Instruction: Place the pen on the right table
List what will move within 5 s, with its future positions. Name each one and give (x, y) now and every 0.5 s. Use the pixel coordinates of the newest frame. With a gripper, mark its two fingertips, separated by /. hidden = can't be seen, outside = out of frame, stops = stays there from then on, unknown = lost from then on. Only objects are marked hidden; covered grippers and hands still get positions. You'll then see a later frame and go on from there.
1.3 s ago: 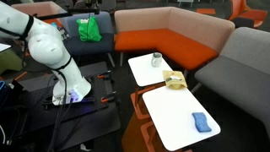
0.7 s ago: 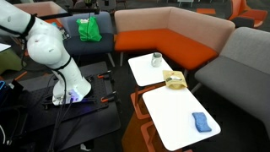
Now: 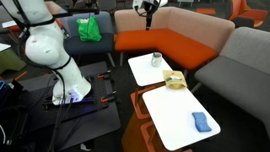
gripper: (148, 30)/(148, 22) (153, 40)/(157, 33) (152, 46)/(157, 40) (151, 48)/(156, 42) (152, 49)/(157, 44) (151, 52)/(155, 48) (156, 54)/(159, 51) (159, 55)/(160, 53) stops

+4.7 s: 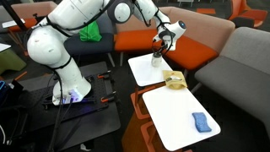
green pen: (156, 58) (156, 58) (156, 58) (156, 58) (156, 58) (156, 58) (157, 57) (161, 64) (164, 71) (167, 79) (166, 86)
gripper: (157, 55)/(159, 53) (158, 55)/(160, 53) (157, 56)/(159, 55) (156, 57)/(158, 56) (156, 59)/(157, 57) (154, 57)/(155, 56) (156, 53)/(156, 52) (157, 44)/(158, 44) (164, 58)/(165, 58) (164, 75)/(165, 75) (165, 86)/(166, 87)

